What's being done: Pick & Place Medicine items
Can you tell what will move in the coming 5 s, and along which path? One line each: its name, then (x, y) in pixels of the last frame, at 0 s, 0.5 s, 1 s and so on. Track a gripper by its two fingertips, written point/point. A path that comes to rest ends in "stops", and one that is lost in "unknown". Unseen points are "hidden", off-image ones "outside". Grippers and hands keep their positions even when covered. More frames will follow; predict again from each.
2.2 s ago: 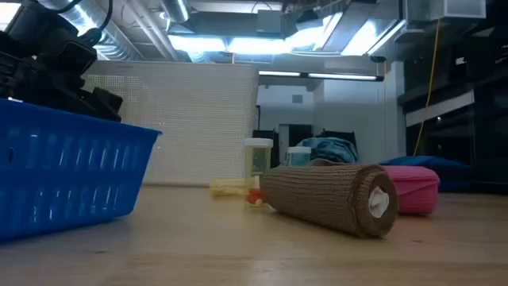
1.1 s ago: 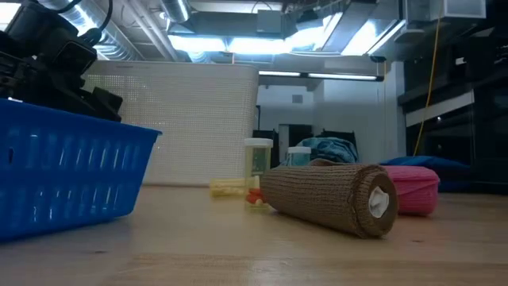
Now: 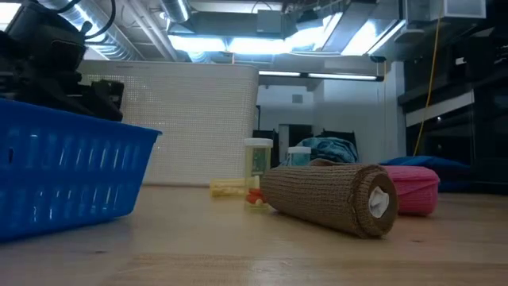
left gripper: (119, 131)/(122, 120) (112, 57)/(119, 54) (115, 21)/(120, 21) (117, 2)/(130, 7) (121, 0)/(140, 10) (125, 6)/(142, 19) (124, 19)/(143, 34) (135, 45)/(151, 55) (192, 85)/(177, 60) (233, 138)/(232, 121) (244, 165)/(248, 155)
right gripper: outside outside outside outside outside outside (451, 5)/(423, 33) (435, 11)/(415, 37) stops

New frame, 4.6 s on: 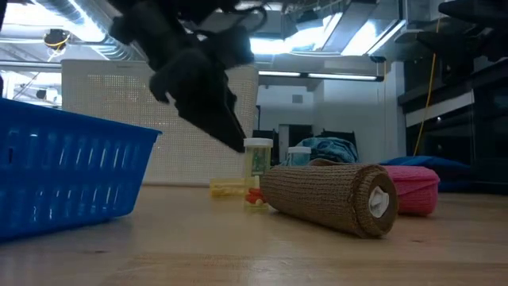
small yellow pill bottle: (234, 188) (234, 188) (234, 187) (234, 187) (233, 187) (235, 179) (220, 98) (110, 25) (53, 137) (19, 203) (19, 203)
left gripper: (242, 153)/(247, 142) (245, 169)/(248, 159) (247, 183)/(248, 173) (247, 191)/(248, 182) (247, 199)/(248, 191) (248, 189)/(249, 182) (229, 97)/(237, 82) (102, 14)/(133, 41) (58, 64)/(99, 94) (52, 94)/(100, 129) (193, 65)/(206, 33)

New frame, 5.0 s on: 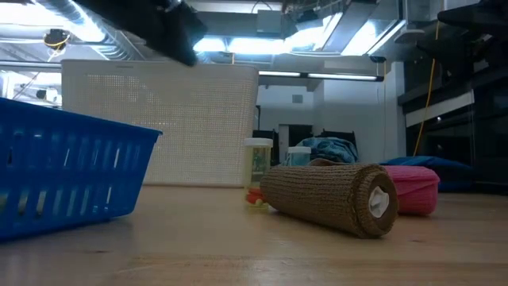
tall yellowish pill bottle with red pills: (258, 174) (258, 174) (258, 174) (258, 174) (258, 174) (258, 174) (259, 173) (263, 172) (193, 102) (123, 32) (49, 101)
left gripper: (193, 65)/(206, 33) (233, 101)/(241, 84) (265, 130)/(270, 125) (259, 135)/(271, 131) (254, 140)/(272, 137) (254, 151)/(273, 145) (258, 156)/(273, 149) (264, 155)/(272, 148) outside outside (28, 95)/(67, 110)

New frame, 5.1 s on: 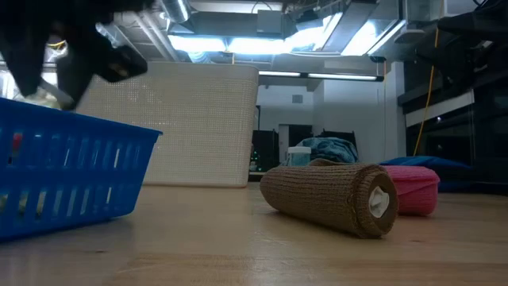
blue pill bottle with white cap: (298, 173) (298, 173) (298, 173) (298, 173) (298, 173) (298, 173) (298, 173) (296, 173) (297, 152) (229, 145) (114, 148)
left gripper: (28, 95)/(67, 110) (72, 76)/(121, 102) (251, 77)/(253, 73) (268, 104)/(274, 99) (285, 130)/(295, 125) (298, 154)/(312, 147) (298, 156)/(308, 151) (294, 160)/(302, 153) (294, 138)/(302, 131) (232, 123)/(248, 122) (128, 114)/(158, 122)

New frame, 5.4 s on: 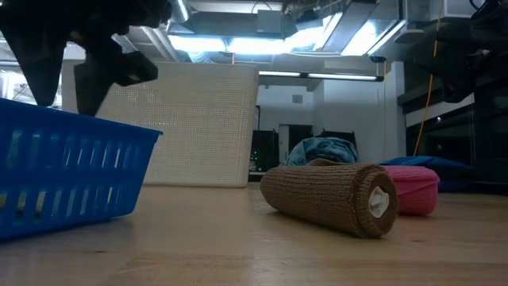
pink bandage roll: (391, 189) (391, 189) (391, 189) (391, 189) (391, 189) (392, 190) (394, 191) (394, 180) (386, 122) (456, 71) (505, 17)
brown bandage roll: (329, 199) (329, 199) (329, 199) (329, 199) (329, 199) (329, 199) (329, 199) (321, 199) (278, 204) (260, 206) (260, 206)
left gripper: (45, 107)/(86, 122) (159, 72)/(178, 73) (264, 52)/(252, 19) (272, 66)/(259, 49) (267, 48)/(255, 33) (257, 47)/(243, 31) (243, 56)/(227, 39) (232, 63)/(214, 45) (232, 63)/(213, 46) (232, 59)/(212, 44) (232, 58)/(210, 44)
right gripper: (435, 36)/(414, 61) (440, 14)/(416, 45) (432, 10)/(410, 37) (401, 0)/(370, 20) (381, 94)/(368, 71) (381, 149)/(370, 114) (393, 178)/(376, 152) (403, 190)/(381, 171) (403, 129)/(381, 111) (479, 74)/(448, 60) outside

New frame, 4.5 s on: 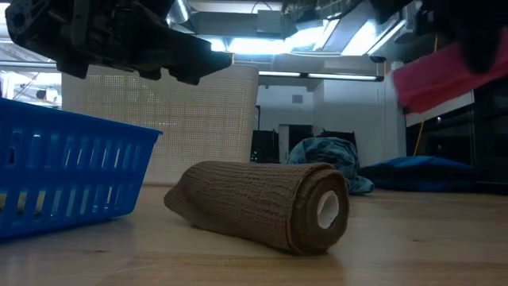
pink bandage roll: (456, 71) (505, 17) hidden hidden hidden hidden hidden hidden hidden hidden hidden
left gripper: (232, 59)/(212, 44) (232, 58)/(210, 44) (232, 58)/(210, 44) (232, 59)/(210, 44) (232, 60)/(210, 45) (232, 63)/(211, 49) (231, 68)/(211, 54) (231, 74)/(212, 59) (220, 83)/(207, 68) (209, 87)/(198, 70) (183, 28)/(163, 17)
right gripper: (479, 74)/(448, 60) outside outside outside outside outside outside (310, 41)/(306, 91) (271, 53)/(285, 101) (230, 65)/(263, 112) (228, 64)/(264, 110)

